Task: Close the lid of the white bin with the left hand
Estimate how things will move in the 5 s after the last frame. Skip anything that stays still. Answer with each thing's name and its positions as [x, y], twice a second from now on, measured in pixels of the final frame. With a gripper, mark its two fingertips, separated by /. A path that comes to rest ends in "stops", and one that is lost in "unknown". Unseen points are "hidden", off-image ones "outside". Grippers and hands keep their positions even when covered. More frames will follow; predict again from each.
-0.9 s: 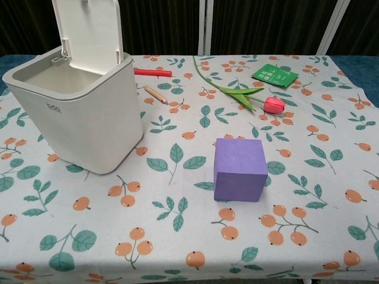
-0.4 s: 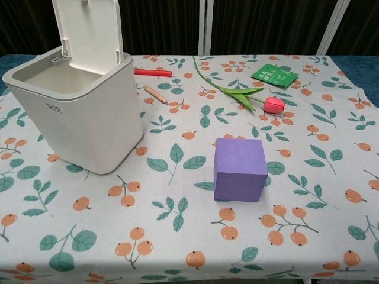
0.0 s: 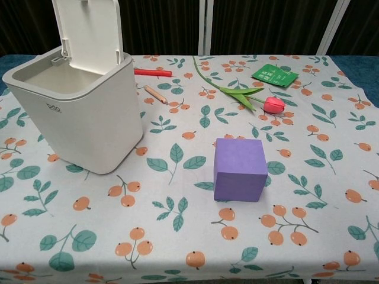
white bin lid: [90, 32] [90, 32] [90, 32] [89, 32] [78, 33] [67, 54] [67, 67] [69, 71] stops
left gripper: outside outside outside outside outside [45, 53]/[47, 54] [45, 66]/[51, 65] [47, 75]/[54, 74] [49, 78]/[55, 77] outside outside

